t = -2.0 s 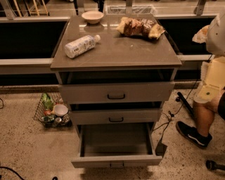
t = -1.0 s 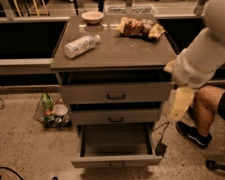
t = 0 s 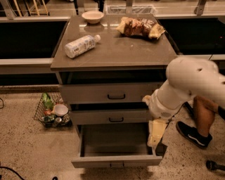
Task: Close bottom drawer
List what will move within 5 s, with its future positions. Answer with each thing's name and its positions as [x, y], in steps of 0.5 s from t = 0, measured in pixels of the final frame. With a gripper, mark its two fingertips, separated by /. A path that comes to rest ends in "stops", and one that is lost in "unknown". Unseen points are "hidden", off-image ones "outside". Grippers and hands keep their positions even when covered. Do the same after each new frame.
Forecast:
robot gripper with yellow fingers: [142, 100]/[150, 146] [133, 116]/[141, 159] [130, 123]/[138, 165] [130, 130]/[139, 171] [128, 139]/[139, 177] [128, 146]/[140, 179] [128, 148]/[140, 179] [130, 159]/[137, 179] [133, 172]/[134, 175] [133, 172]/[134, 175] [134, 171]/[135, 173]

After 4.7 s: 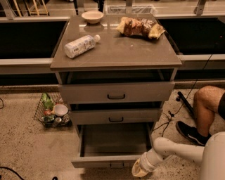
grey drawer with black handle: [116, 146] [116, 146] [116, 146] [116, 146] [116, 143] [116, 142] [116, 140] [116, 137] [116, 137] [116, 136] [116, 135]
robot gripper with yellow fingers: [133, 173]/[134, 175] [135, 171]/[136, 173] [138, 169]/[139, 171] [140, 167]/[141, 169] [140, 163]/[141, 166] [139, 159]/[142, 170] [140, 152]/[145, 173] [140, 147]/[148, 175] [139, 148]/[144, 168] [139, 149]/[141, 159] [140, 148]/[141, 150]

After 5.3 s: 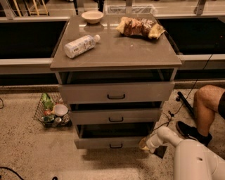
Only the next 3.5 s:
grey drawer with black handle: [116, 134] [116, 133] [116, 132] [115, 131] [115, 130] stops
robot gripper with yellow fingers: [139, 146]/[140, 148] [137, 146]/[138, 148] [136, 144]/[139, 152] [135, 141]/[141, 159] [135, 137]/[143, 165] [135, 137]/[142, 164] [135, 135]/[142, 162] [136, 134]/[143, 159]

